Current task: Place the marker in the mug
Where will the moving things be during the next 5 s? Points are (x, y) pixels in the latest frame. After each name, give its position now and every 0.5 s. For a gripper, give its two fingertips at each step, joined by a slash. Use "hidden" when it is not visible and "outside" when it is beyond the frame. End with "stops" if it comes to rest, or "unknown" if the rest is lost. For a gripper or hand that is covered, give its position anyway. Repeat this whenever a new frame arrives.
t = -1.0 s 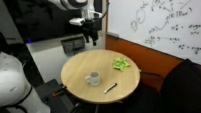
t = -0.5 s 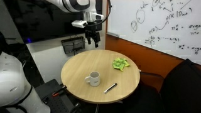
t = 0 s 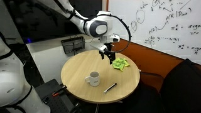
black and white marker: (111, 88) (111, 88) (111, 88) (111, 88) (110, 88) (111, 81) (109, 72) (104, 67) (102, 67) (99, 66) (97, 65)
gripper: (111, 63)/(103, 59) (114, 77)/(107, 72) (118, 86)/(111, 80) (118, 86)/(112, 81) (116, 87)/(113, 85) (116, 81)/(114, 80) (112, 67)/(110, 66) (106, 62)/(103, 62) (103, 62)/(101, 61) (99, 59)/(97, 59) (96, 59)/(94, 60)

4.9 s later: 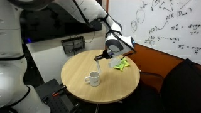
black and white marker: (98, 66) (93, 62) (92, 62) (93, 68) (92, 68) (93, 67) (93, 68) (95, 70) (96, 73) (97, 75) (97, 76)
gripper: (97, 60)/(95, 60) (91, 56)/(89, 57) (90, 56)/(89, 57) (90, 64)/(90, 66) (89, 64)/(90, 65) (90, 61)/(91, 63) (91, 62)/(91, 64) (93, 65)/(93, 67) (94, 67)/(94, 69) (95, 68)/(95, 70) (97, 64)/(97, 69)

